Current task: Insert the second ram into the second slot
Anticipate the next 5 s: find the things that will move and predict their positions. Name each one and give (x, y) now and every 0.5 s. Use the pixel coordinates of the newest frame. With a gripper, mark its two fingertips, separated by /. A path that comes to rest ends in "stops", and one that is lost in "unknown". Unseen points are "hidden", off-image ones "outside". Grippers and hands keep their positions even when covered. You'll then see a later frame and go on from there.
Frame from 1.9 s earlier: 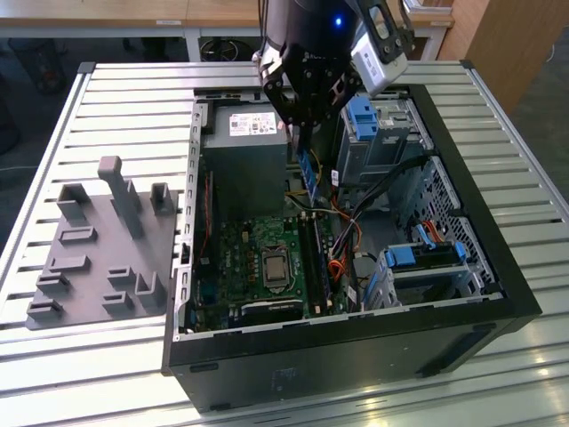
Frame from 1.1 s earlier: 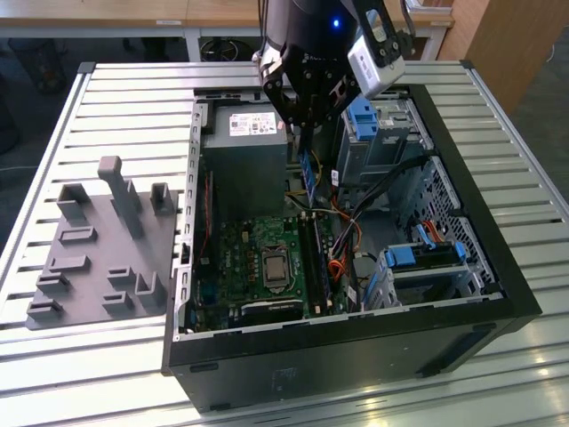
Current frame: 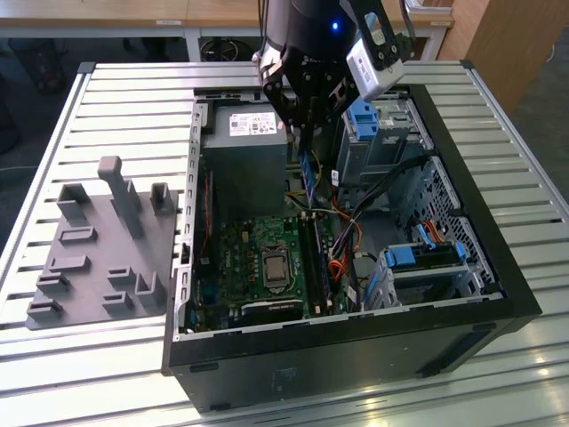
blue RAM stick: (305, 160) (305, 162) (305, 164) (305, 167) (305, 172) (307, 176) (308, 181) (308, 187) (307, 191) (307, 196) (307, 200)
black robot gripper: (301, 158)/(308, 157) (302, 160)/(308, 159) (302, 162)/(308, 161) (302, 165)/(309, 165) (303, 170)/(309, 169) (304, 174)/(310, 173) (304, 180)/(310, 179) (304, 185)/(310, 184) (304, 189)/(310, 189) (304, 194)/(310, 193) (303, 198)/(310, 197)

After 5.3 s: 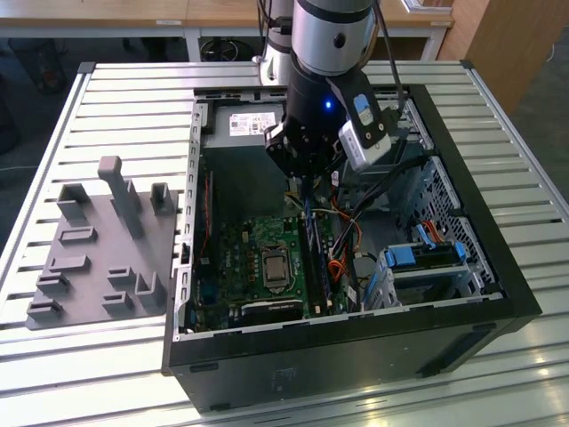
blue RAM stick: (307, 202) (307, 204) (308, 206) (308, 207) (308, 210) (308, 213) (308, 215) (308, 217) (308, 219) stops
black robot gripper: (303, 200)/(309, 199) (304, 202)/(311, 201) (305, 204)/(311, 203) (305, 206)/(311, 205) (305, 209)/(311, 208) (304, 212)/(310, 211) (304, 213)/(310, 212) (304, 215)/(310, 214) (304, 217)/(310, 217) stops

